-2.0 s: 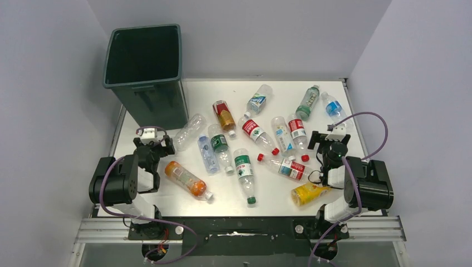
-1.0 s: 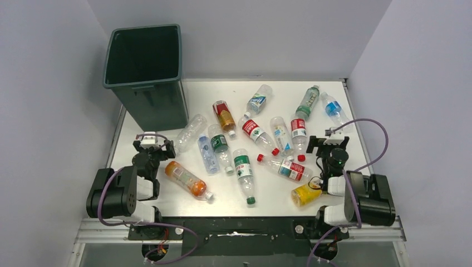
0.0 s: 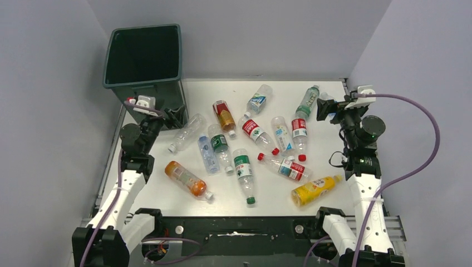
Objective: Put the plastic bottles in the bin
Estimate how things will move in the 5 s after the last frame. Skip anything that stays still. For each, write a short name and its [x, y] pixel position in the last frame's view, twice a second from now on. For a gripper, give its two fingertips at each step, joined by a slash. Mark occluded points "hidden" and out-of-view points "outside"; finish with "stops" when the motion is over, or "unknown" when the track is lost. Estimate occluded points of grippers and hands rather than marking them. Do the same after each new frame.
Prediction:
robot's left gripper: [164, 99]/[184, 104] [188, 82]/[204, 84] [217, 99]/[225, 101] [218, 116]/[233, 115] [213, 139]/[231, 137] [221, 148]/[239, 147] [223, 150]/[241, 149] [224, 150]/[243, 149] [225, 146]/[242, 145] [226, 143]/[243, 142] [227, 142]/[243, 140]
robot's right gripper: [319, 99]/[346, 95] [327, 85]/[354, 86] [329, 103]/[352, 112] [317, 116]/[336, 125] [309, 124]/[326, 133] [295, 134]/[313, 140] [303, 122]/[321, 130] [312, 103]/[328, 113] [302, 102]/[317, 112] [298, 104]/[312, 113] [299, 106]/[309, 111]

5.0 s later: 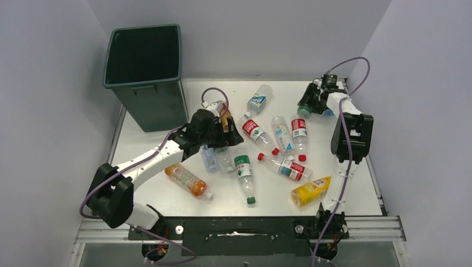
green-tinted bottle with white cap: [309, 102] [309, 82] [269, 106] [243, 123] [240, 124] [237, 126] [232, 118] [222, 102] [187, 78] [153, 53] [154, 66]
robot's left gripper: [226, 141]/[242, 139] [229, 130]/[244, 128] [232, 123]/[245, 120] [230, 120]/[243, 117] [227, 121]/[241, 117] [229, 121]/[238, 117] [229, 118]/[237, 114] [214, 93]/[223, 89] [166, 53]/[173, 46] [136, 45]/[140, 37] [122, 46]/[134, 33]
robot's right gripper: [300, 105]/[310, 110] [302, 86]/[314, 90] [261, 124]/[271, 122] [241, 142]/[252, 139] [235, 147]/[247, 143] [234, 148]/[245, 144] [231, 149]/[249, 143] [239, 146]/[258, 140] [244, 146]/[265, 141] stops

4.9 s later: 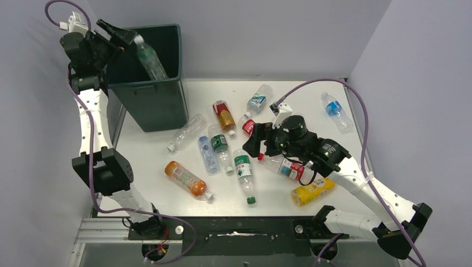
green-tinted bottle with white cap: [151, 63] [168, 88] hidden hidden hidden hidden hidden hidden hidden hidden hidden
clear bottle with bright blue label: [336, 112] [336, 112] hidden [336, 112] [336, 112] [336, 112] [333, 112] [322, 107] [304, 97] [291, 106] [278, 111]
robot's left gripper: [124, 45]/[134, 32] [132, 56]/[145, 44] [191, 92]/[204, 87] [198, 112]/[213, 110] [201, 119]/[216, 117] [205, 122]/[220, 121] [205, 120]/[220, 120] [205, 120]/[221, 119] [212, 122]/[226, 118] [245, 125]/[254, 122] [251, 121]/[265, 117]
robot's right gripper: [244, 147]/[264, 143] [259, 141]/[282, 143] [311, 117]/[332, 127] [327, 89]/[349, 95] [337, 102]/[359, 105] [330, 119]/[350, 120] [327, 123]/[341, 123] [317, 117]/[328, 118] [303, 110]/[316, 110] [287, 118]/[298, 116] [277, 124]/[285, 123]

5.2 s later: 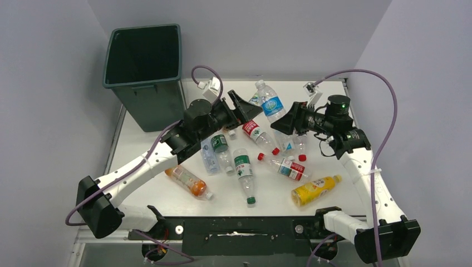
clear bottle with bright blue label: [274, 112] [252, 117] [238, 119] [236, 117] [234, 117] [235, 123] [233, 127] [230, 122] [223, 107] [214, 85] [192, 63]
robot's left gripper: [248, 114]/[261, 109] [238, 102]/[250, 96] [225, 104]/[230, 100] [224, 110]/[232, 104] [224, 110]/[234, 102] [233, 120]/[245, 114] [234, 126]/[243, 121] [232, 115]/[241, 112] [227, 102]/[236, 99] [224, 81]/[233, 77] [195, 55]/[202, 49]
robot's right gripper: [272, 125]/[280, 123] [247, 133]/[256, 130] [236, 128]/[248, 126] [227, 130]/[240, 128] [227, 133]/[240, 131] [231, 144]/[243, 142] [234, 150]/[248, 146] [239, 163]/[258, 158] [254, 183]/[269, 180] [251, 185]/[266, 183] [254, 187]/[268, 185]

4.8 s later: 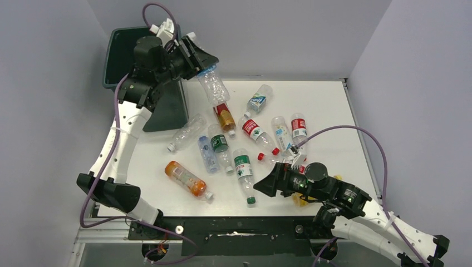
clear bottle with bright blue label: [209, 72] [168, 49] [141, 43] [158, 73] hidden hidden hidden hidden hidden hidden hidden
robot's left gripper: [208, 64]/[217, 59] [166, 40]/[172, 32] [136, 34]/[141, 25] [136, 46]/[147, 34] [143, 54]/[156, 41] [184, 55]/[201, 48] [217, 104]/[237, 103] [213, 136]/[232, 138] [210, 147]/[229, 147] stops
robot's right gripper: [254, 186]/[268, 184] [252, 187]/[267, 186] [252, 187]/[266, 187] [249, 186]/[264, 186] [246, 188]/[261, 187] [245, 190]/[259, 190] [245, 193]/[260, 192] [252, 193]/[269, 194] [273, 173]/[295, 180] [289, 135]/[316, 143] [302, 123]/[324, 129]

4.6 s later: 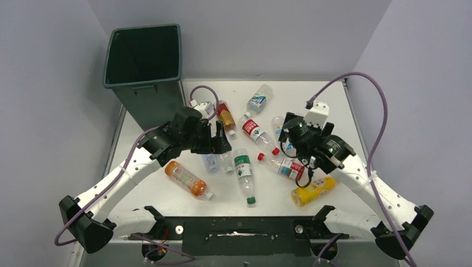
clear bottle with red label and red cap: hidden hidden [299, 136] [300, 133] [303, 119] [292, 122] [270, 137] [246, 148] [244, 146] [244, 149] [231, 133]
robot's left gripper: [212, 147]/[231, 148] [214, 148]/[232, 148] [216, 151]/[234, 151] [216, 151]/[235, 151] [217, 151]/[235, 152] [228, 142]/[245, 141] [238, 138]/[251, 134] [234, 136]/[248, 132] [235, 136]/[245, 134] [237, 141]/[248, 140] [228, 126]/[239, 125]
robot's right gripper: [289, 131]/[315, 137] [298, 125]/[320, 130] [293, 133]/[312, 137] [293, 139]/[306, 142] [297, 135]/[307, 137] [295, 118]/[305, 119] [266, 146]/[274, 146] [240, 158]/[249, 157] [238, 155]/[247, 154] [240, 160]/[249, 159] [236, 160]/[254, 157]

